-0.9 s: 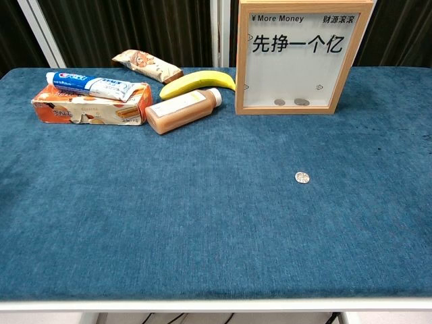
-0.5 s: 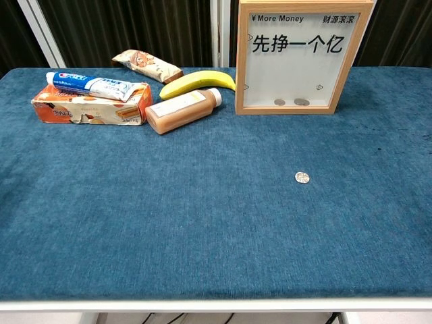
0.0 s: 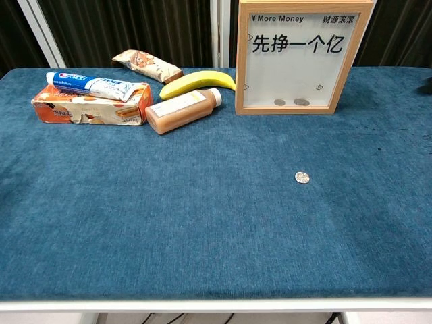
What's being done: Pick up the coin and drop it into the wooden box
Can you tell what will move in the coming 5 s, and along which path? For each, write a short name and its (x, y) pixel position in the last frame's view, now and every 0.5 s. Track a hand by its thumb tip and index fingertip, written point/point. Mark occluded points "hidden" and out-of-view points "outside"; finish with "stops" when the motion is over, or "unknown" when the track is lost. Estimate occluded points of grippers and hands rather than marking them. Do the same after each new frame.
right robot hand: outside (365, 183)/(320, 135) (343, 188)/(311, 158) (327, 191)/(301, 167) (324, 192)/(299, 170) (321, 192)/(298, 173) (318, 189)/(300, 175) (315, 187)/(301, 176) (313, 182)/(306, 176) (310, 181)/(305, 177) (308, 182)/(295, 171)

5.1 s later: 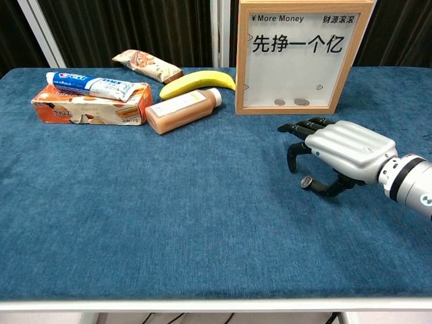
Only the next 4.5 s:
silver coin: (306, 182) (304, 184) (304, 183) (310, 126) hidden hidden hidden hidden hidden (296, 102)
right robot hand: (307, 182)/(293, 170) (304, 183)/(295, 173) (307, 183)/(306, 180) (312, 128)/(309, 124) outside outside outside outside outside outside

